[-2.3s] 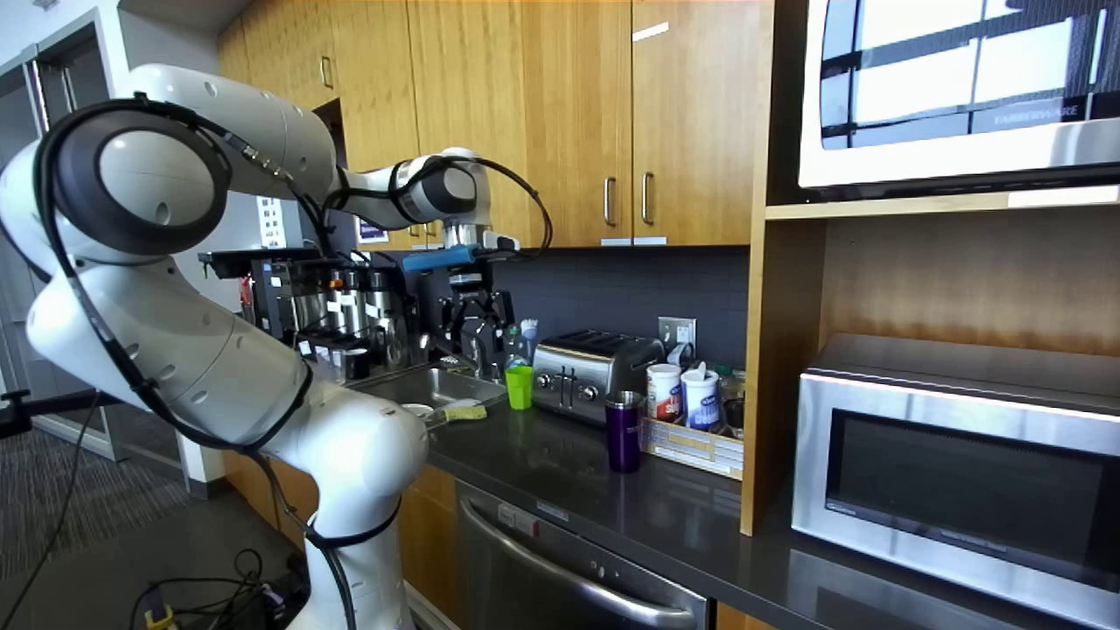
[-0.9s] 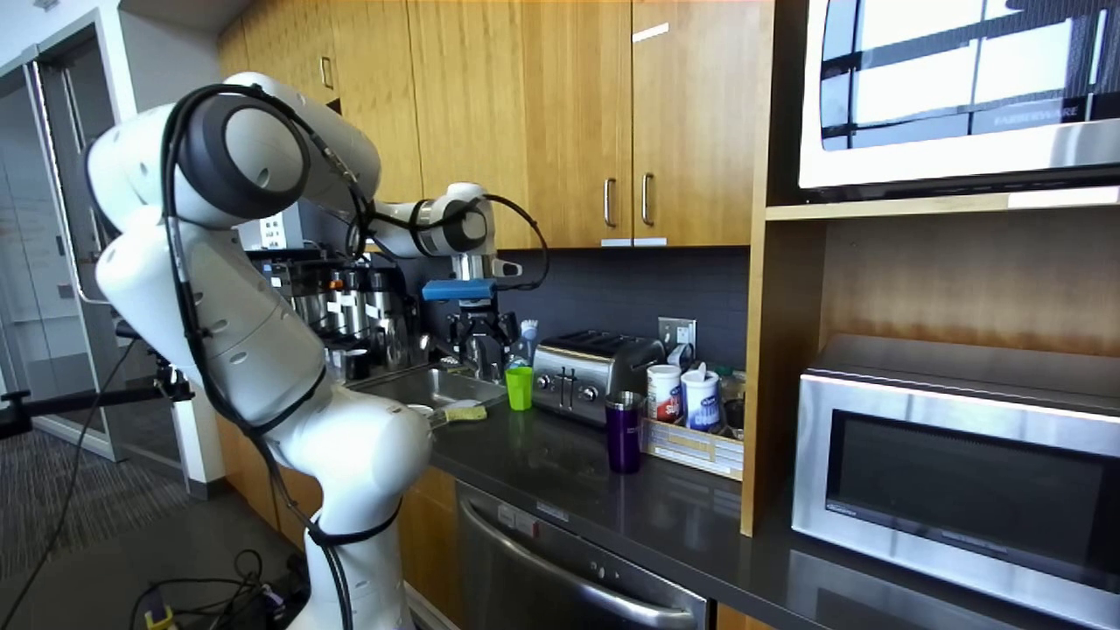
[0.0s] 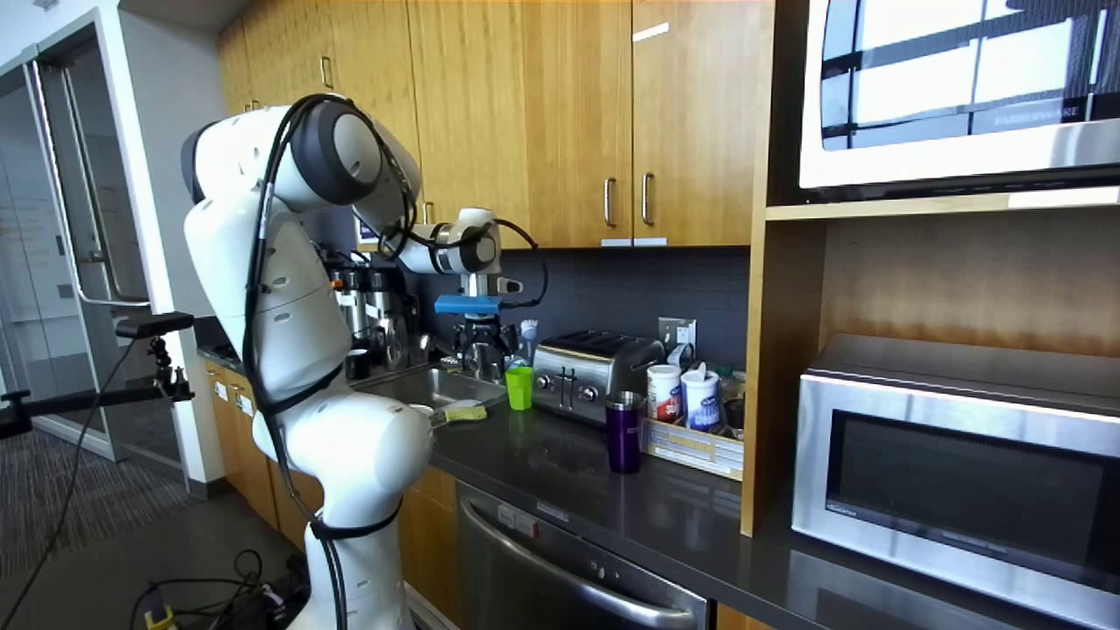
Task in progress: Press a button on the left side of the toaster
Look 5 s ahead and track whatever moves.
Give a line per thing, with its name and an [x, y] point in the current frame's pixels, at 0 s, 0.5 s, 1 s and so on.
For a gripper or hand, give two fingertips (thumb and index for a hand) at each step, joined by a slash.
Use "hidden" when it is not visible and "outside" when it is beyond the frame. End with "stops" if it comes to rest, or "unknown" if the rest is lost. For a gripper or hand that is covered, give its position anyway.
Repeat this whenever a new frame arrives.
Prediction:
gripper: [504, 371]/[468, 368] [511, 367]/[477, 365] [533, 362]/[503, 357] [532, 364]/[511, 351] [526, 371]/[515, 354] [519, 388]/[518, 366] [517, 387]/[520, 362] [524, 375]/[529, 349] [533, 357]/[539, 330] [530, 366]/[541, 339] [525, 381]/[539, 356]

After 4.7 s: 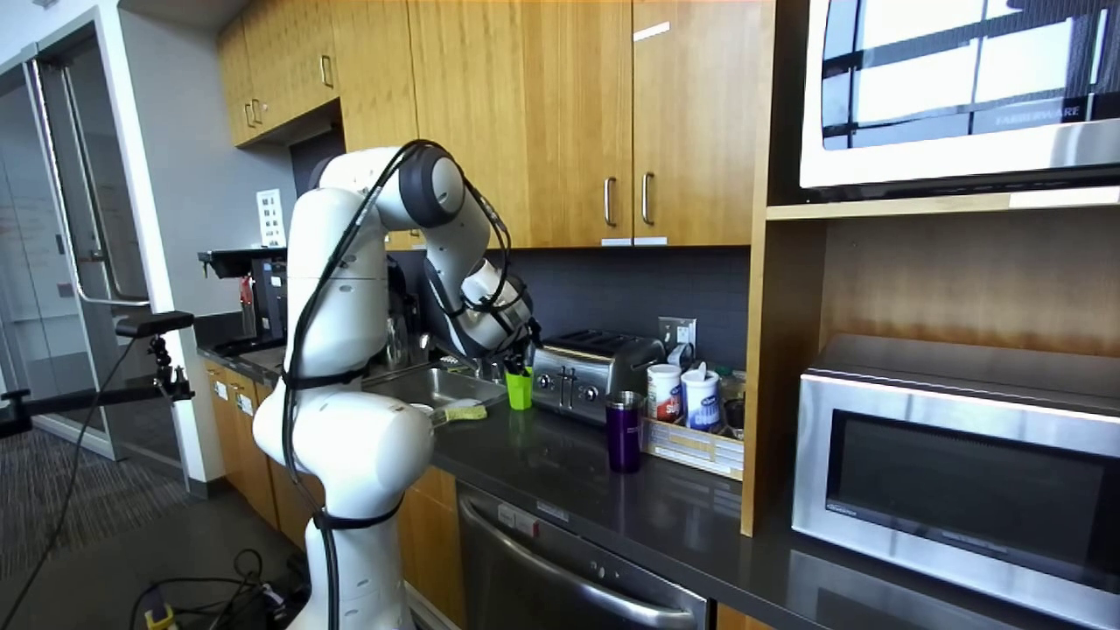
gripper: [528, 374]/[540, 348] [522, 387]/[537, 362] [524, 395]/[533, 381] [526, 398]/[526, 398] [512, 410]/[512, 410] [500, 407]/[500, 406] [505, 398]/[505, 398] [517, 388]/[518, 388] [530, 381]/[530, 380] [536, 379]/[536, 379] [542, 378]/[542, 378]

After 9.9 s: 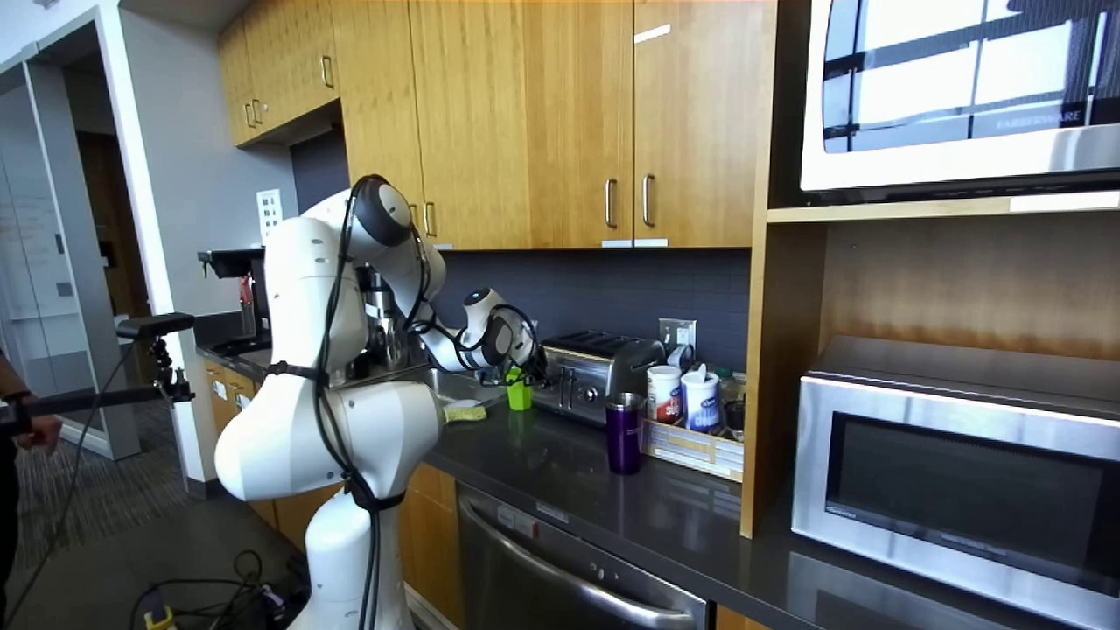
human hand: [59, 422]/[49, 452] [52, 423]/[42, 453] [39, 431]/[28, 459] outside outside outside outside outside outside outside outside
gripper: [549, 382]/[549, 381] [531, 386]/[531, 386] [518, 389]/[518, 389] [508, 389]/[508, 388] [497, 386]/[497, 386] [500, 388]/[500, 388] [501, 392]/[501, 391] [497, 388]/[497, 388] [484, 387]/[484, 387] [468, 388]/[468, 388] [468, 386]/[468, 386]

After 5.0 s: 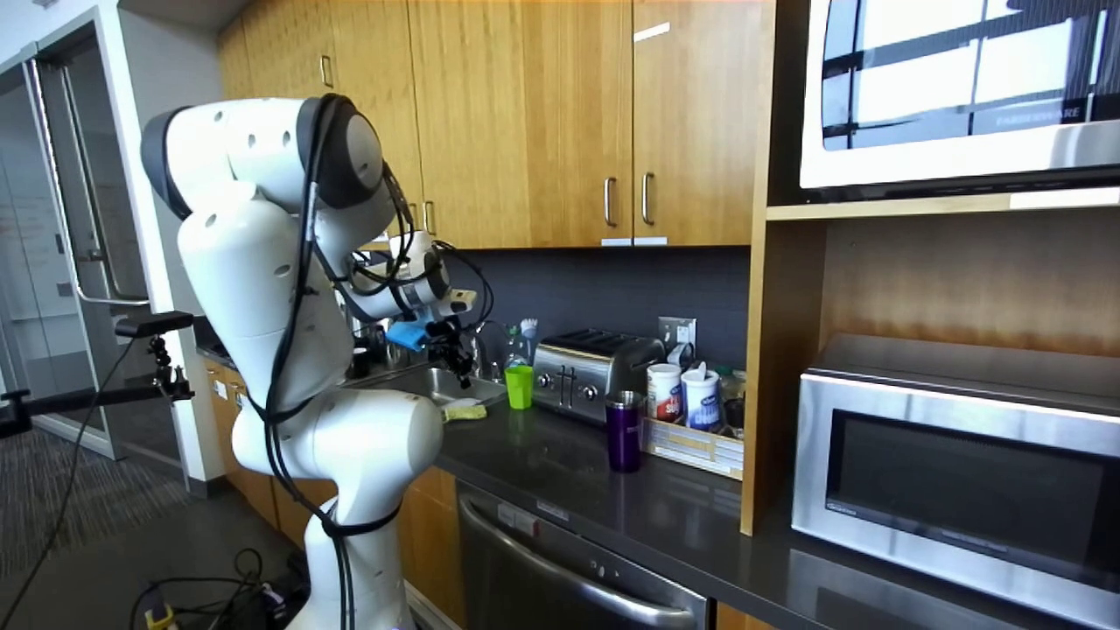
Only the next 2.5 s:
gripper: [468, 386]/[468, 386] [475, 379]/[475, 379] [484, 378]/[484, 378] [487, 374]/[487, 374] [495, 370]/[494, 370] [502, 371]/[502, 370]

